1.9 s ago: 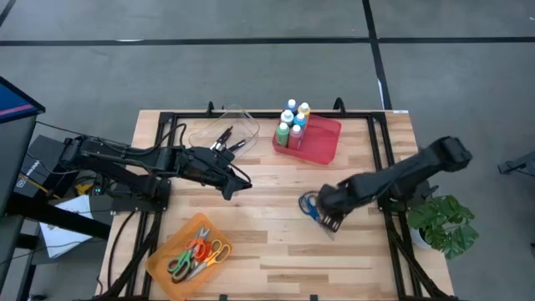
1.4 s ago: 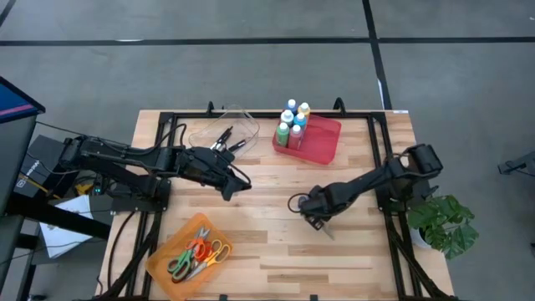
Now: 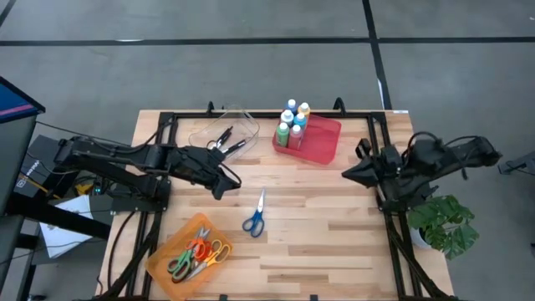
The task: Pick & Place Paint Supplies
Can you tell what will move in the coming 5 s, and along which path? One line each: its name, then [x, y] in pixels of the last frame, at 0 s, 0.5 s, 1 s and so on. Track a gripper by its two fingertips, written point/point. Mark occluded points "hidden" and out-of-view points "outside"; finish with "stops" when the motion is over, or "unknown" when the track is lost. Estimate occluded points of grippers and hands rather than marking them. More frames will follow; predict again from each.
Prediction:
robot's left gripper: [240, 186]/[240, 186] [242, 185]/[242, 185] [246, 189]/[246, 189] [251, 194]/[251, 194] [245, 213]/[245, 213] [247, 216]/[248, 217] [237, 220]/[246, 228] [241, 221]/[249, 229] [242, 217]/[250, 224] [238, 218]/[243, 223] [228, 218]/[231, 221]
robot's right gripper: [342, 176]/[342, 176] [349, 179]/[349, 179] [346, 183]/[346, 183] [339, 190]/[339, 190] stops

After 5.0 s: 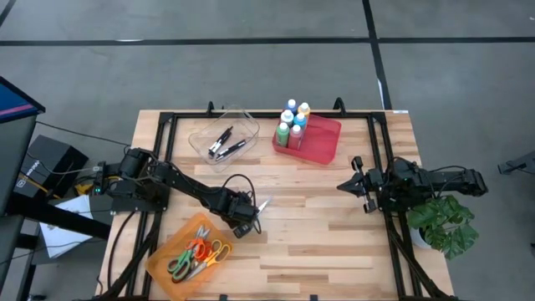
blue-handled scissors: [250, 219] [253, 217] [248, 203] [223, 187] [208, 202] [209, 247] [199, 254] [194, 259] stops
robot's left gripper: [228, 218]/[231, 221] [230, 219]/[231, 220] [249, 210]/[249, 211] [226, 199]/[226, 199] [222, 211]/[221, 211] [194, 256]/[194, 257] [173, 272]/[173, 273] [173, 271]/[174, 271] [173, 267]/[177, 271] [185, 254]/[187, 256] [160, 153]/[160, 153]

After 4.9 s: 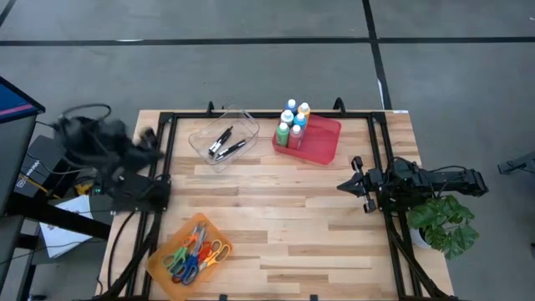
robot's left gripper: [171, 164]/[171, 164] [160, 160]/[160, 160] [190, 196]/[190, 196] [195, 203]/[195, 203] [195, 194]/[195, 194] [201, 208]/[201, 208] [202, 212]/[202, 212] [204, 212]/[204, 212] [206, 213]/[206, 213] [199, 207]/[199, 207] [200, 203]/[200, 203]

